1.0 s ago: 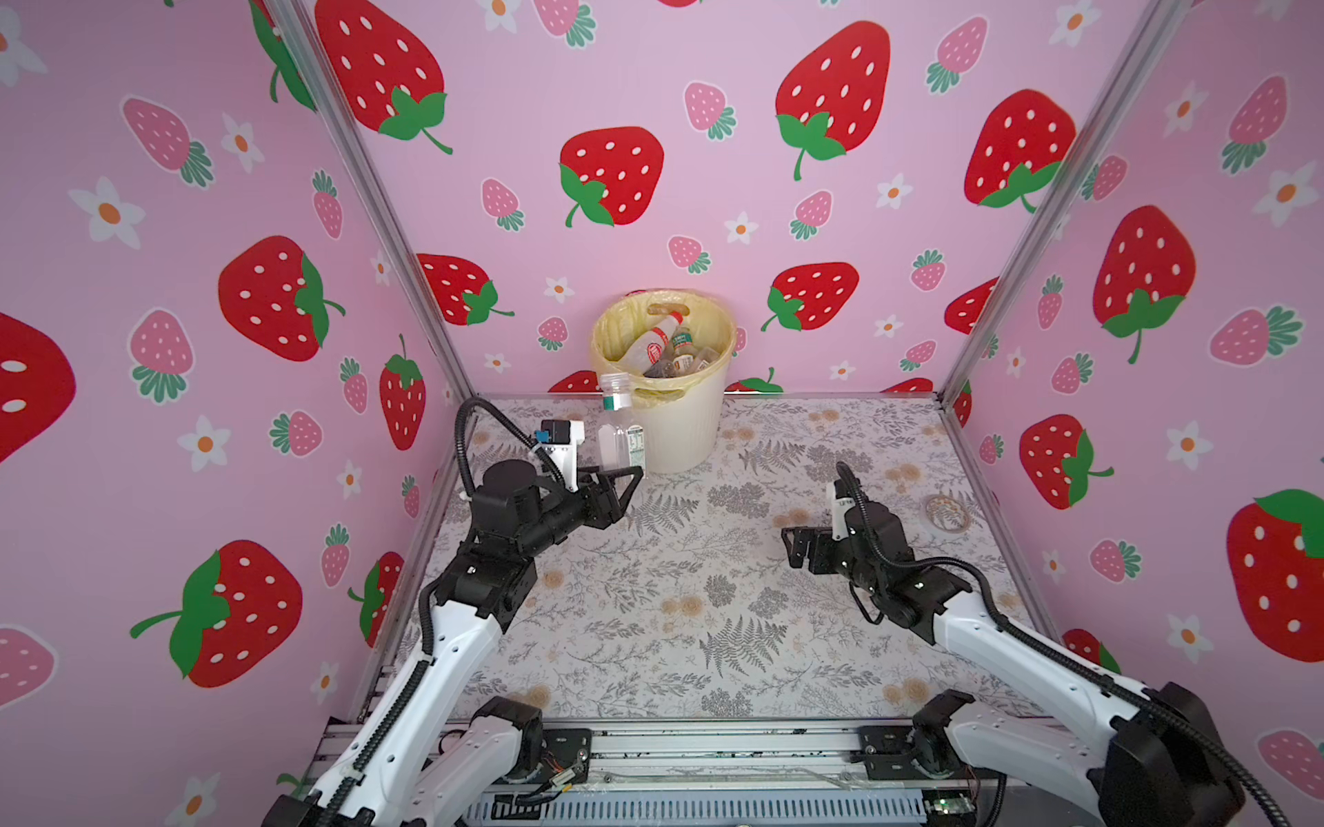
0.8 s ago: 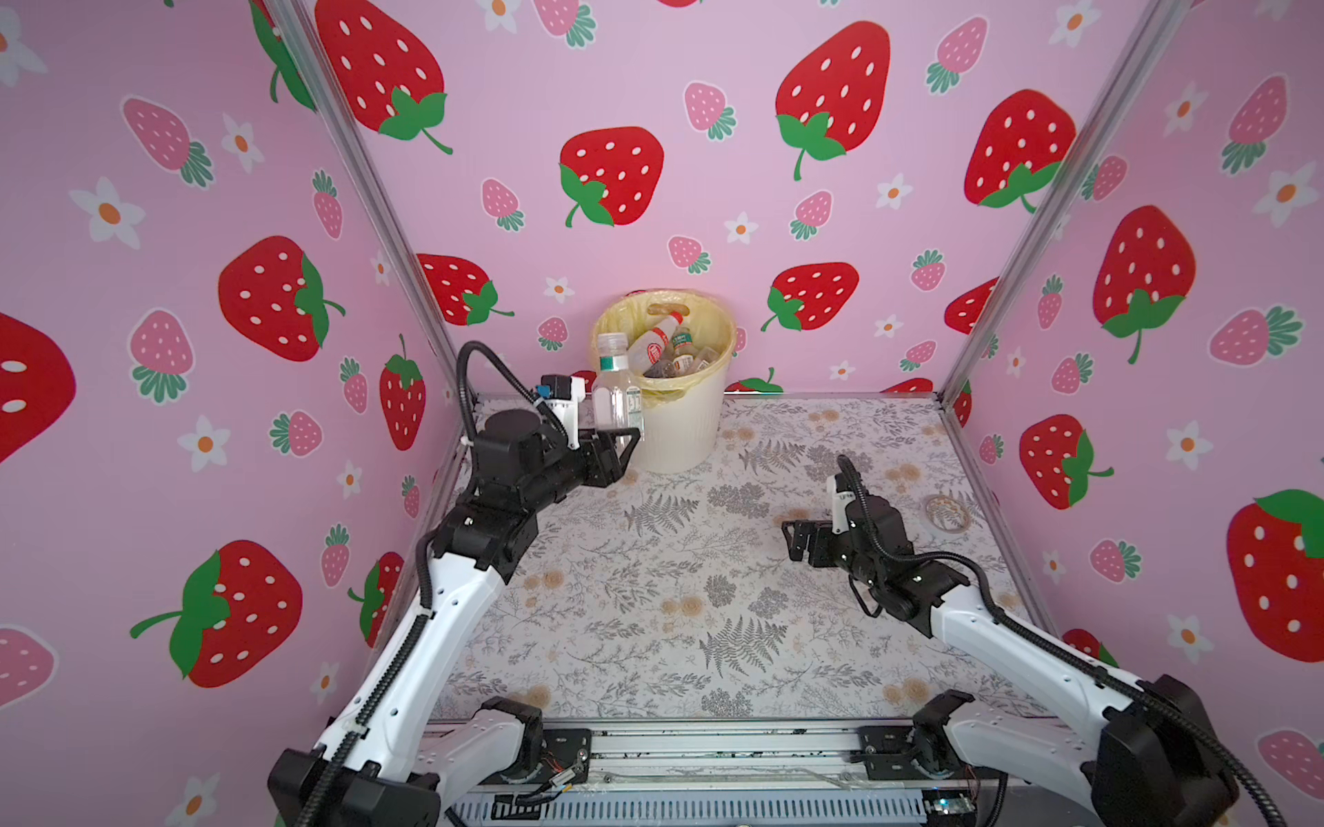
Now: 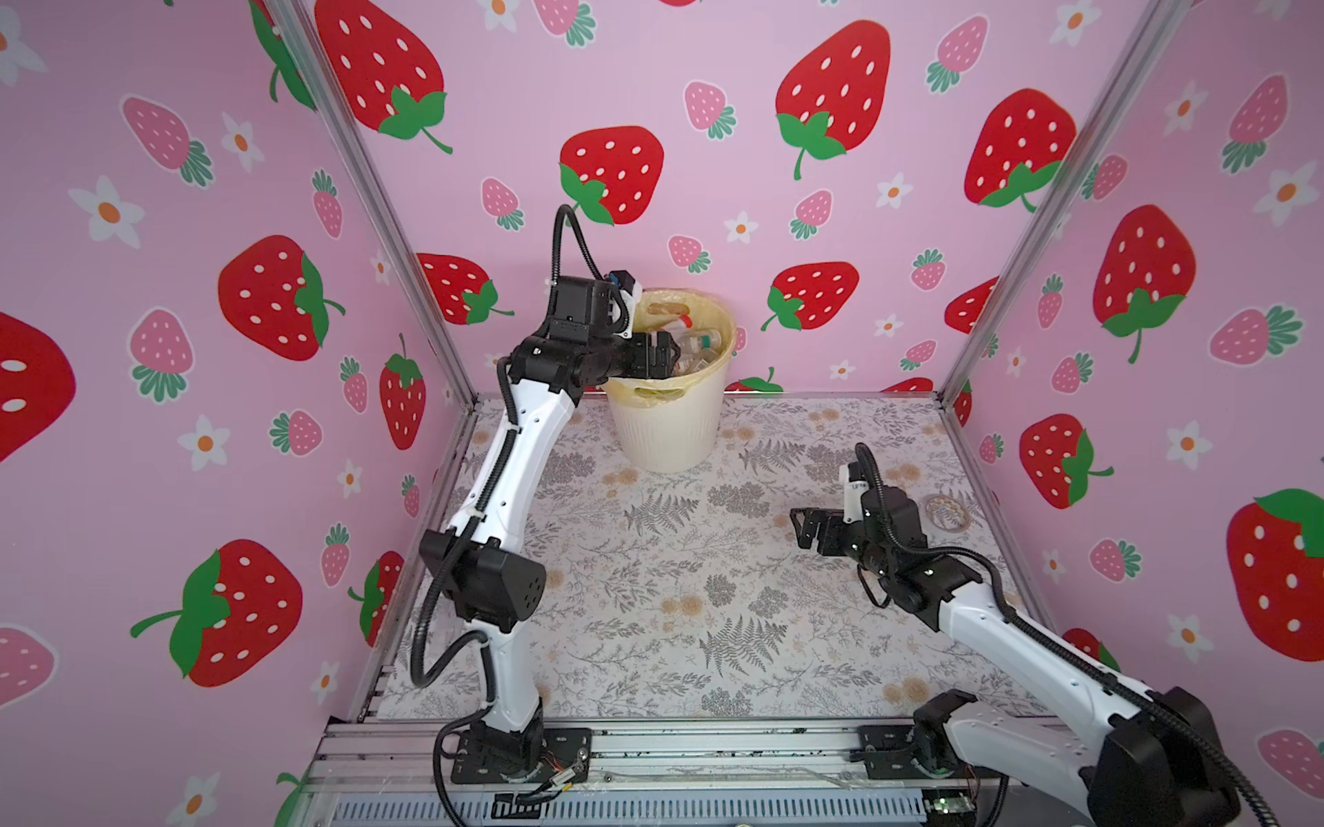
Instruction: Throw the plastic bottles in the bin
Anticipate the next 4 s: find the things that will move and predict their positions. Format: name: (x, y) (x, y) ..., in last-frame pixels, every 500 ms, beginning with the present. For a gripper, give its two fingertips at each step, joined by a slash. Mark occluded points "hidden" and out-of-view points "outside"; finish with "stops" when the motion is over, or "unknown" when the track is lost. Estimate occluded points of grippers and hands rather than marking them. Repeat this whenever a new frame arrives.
robot's left gripper: (630, 350)/(679, 352) (582, 357)/(639, 360) (571, 433)/(625, 429) (535, 495)/(589, 486) (510, 524)/(562, 512) (500, 522)/(551, 509) (520, 525)/(567, 517) (527, 513)/(574, 508) (527, 514)/(574, 509)
robot's right gripper: (794, 509)/(838, 514) (793, 509)/(836, 515) (804, 505)/(849, 511) (846, 493)/(893, 505) (874, 498)/(922, 517) (878, 499)/(926, 519) (914, 507)/(965, 535) (924, 507)/(975, 535) (891, 501)/(943, 513)

